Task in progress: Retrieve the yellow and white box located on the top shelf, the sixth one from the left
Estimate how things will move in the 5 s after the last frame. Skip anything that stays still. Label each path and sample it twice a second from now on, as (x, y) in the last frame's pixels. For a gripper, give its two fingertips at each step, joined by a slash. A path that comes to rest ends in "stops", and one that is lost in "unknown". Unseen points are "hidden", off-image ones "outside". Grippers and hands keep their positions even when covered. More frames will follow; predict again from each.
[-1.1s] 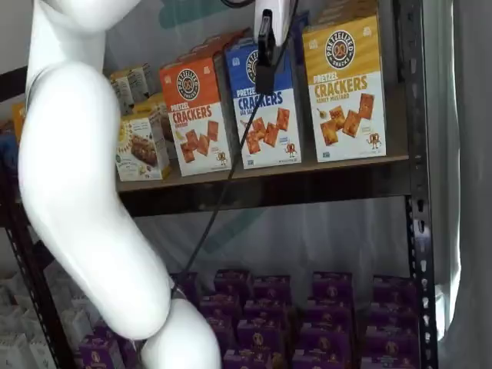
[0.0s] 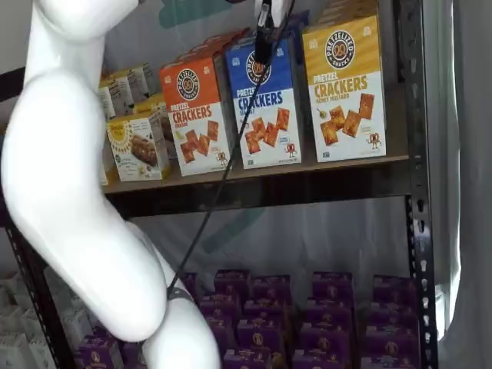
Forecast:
gripper: (262, 63)/(269, 57) (278, 52)/(283, 48) (289, 49)/(294, 46) (298, 51)/(302, 48) (305, 52)/(309, 49) (310, 52)/(313, 49) (313, 51)/(316, 49) (315, 51)/(318, 50) (314, 53)/(317, 52) (315, 56)/(318, 54) (317, 58)/(319, 56)

